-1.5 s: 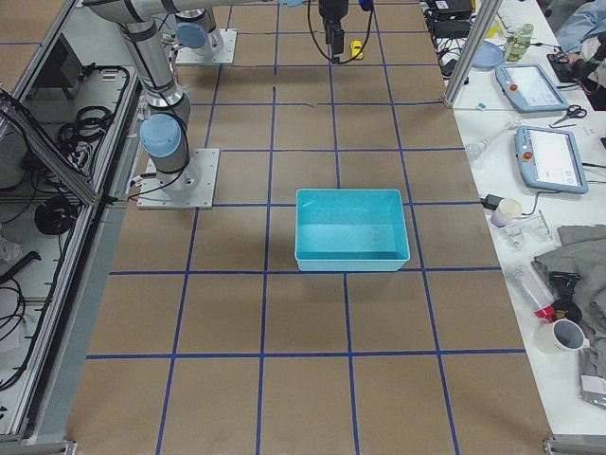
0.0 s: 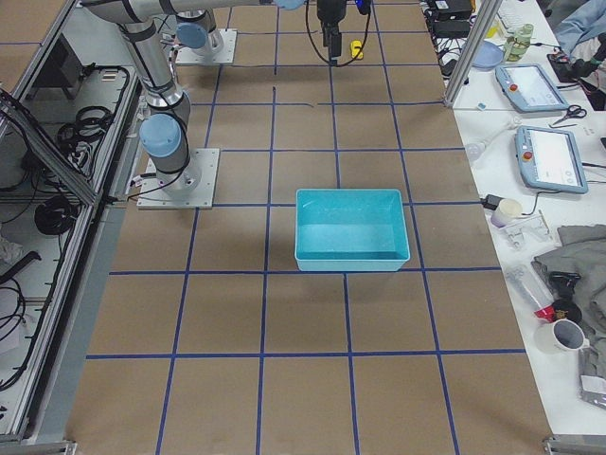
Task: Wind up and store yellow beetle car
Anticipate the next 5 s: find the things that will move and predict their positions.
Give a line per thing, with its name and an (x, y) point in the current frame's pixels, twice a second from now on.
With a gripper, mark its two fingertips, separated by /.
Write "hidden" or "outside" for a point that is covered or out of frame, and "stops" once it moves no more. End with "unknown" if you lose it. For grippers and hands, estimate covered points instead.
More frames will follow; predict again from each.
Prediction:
robot's left gripper: outside outside outside outside outside/(337, 2) (341, 6)/(357, 13) (351, 20)/(370, 24) (349, 31)/(368, 34) (346, 40)/(365, 45) (345, 46)/(363, 51) (345, 48)/(362, 52)

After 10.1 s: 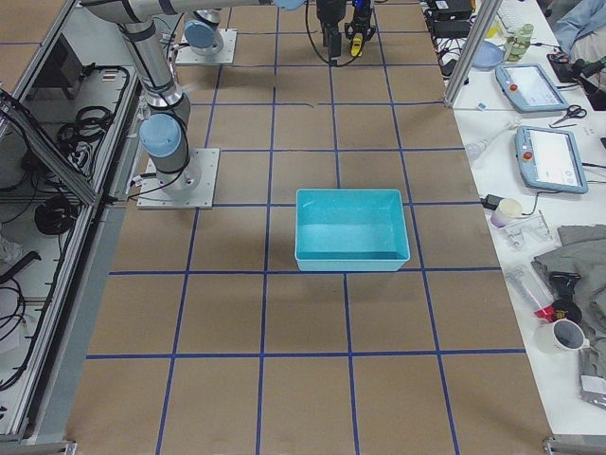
yellow beetle toy car: (356, 45) (355, 44) (355, 42) (355, 41) (354, 39) (355, 45) (357, 66) (361, 93) (366, 120) (370, 148) (370, 148)
robot's left gripper: (351, 49)/(360, 50) (350, 48)/(359, 49) (350, 47)/(359, 48) (349, 46)/(358, 47) (348, 43)/(357, 44) (348, 39)/(363, 40) (349, 21)/(368, 24) outside/(365, 3) outside outside outside
robot's right gripper: (327, 48)/(333, 66) (327, 48)/(333, 66) (327, 48)/(333, 66) (327, 48)/(333, 66) (327, 48)/(333, 66) (327, 48)/(333, 66) (327, 48)/(333, 66) (327, 48)/(333, 66) (328, 49)/(333, 67) (328, 54)/(334, 72) (335, 63)/(341, 82)

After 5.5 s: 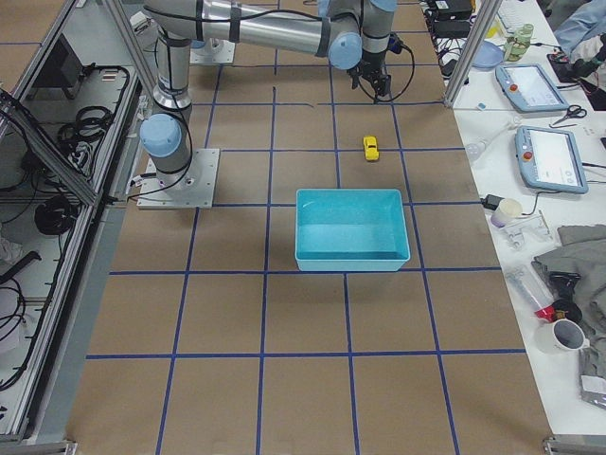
yellow beetle toy car: (370, 148) (370, 148) (370, 148) (370, 148) (371, 148) (372, 145) (375, 139) (372, 152) (364, 180) (353, 214) (345, 234)
robot's right gripper: (355, 88)/(374, 101) (357, 112)/(380, 120) (360, 129)/(383, 134) (359, 138)/(382, 141) (362, 140)/(379, 141) (366, 142)/(377, 142) (369, 133)/(381, 133) (369, 138)/(382, 140) (360, 174)/(374, 177) (345, 214)/(358, 219) (342, 223)/(355, 227)

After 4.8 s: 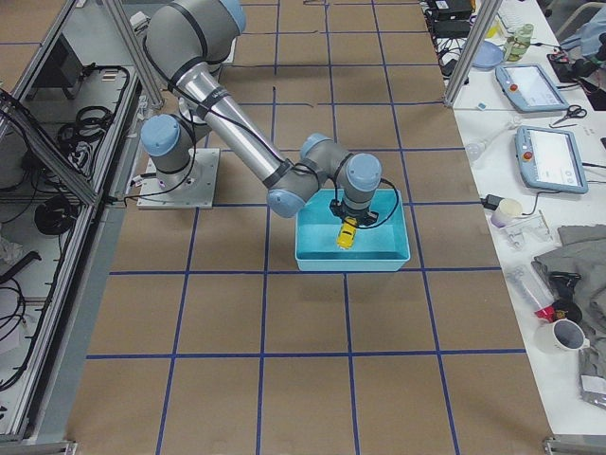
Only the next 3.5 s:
robot's right gripper: (345, 221)/(357, 226) (340, 222)/(352, 227) (334, 214)/(360, 223) (338, 178)/(367, 187) (338, 120)/(369, 129) (333, 79)/(357, 94) (326, 57)/(346, 71) (326, 49)/(335, 66)

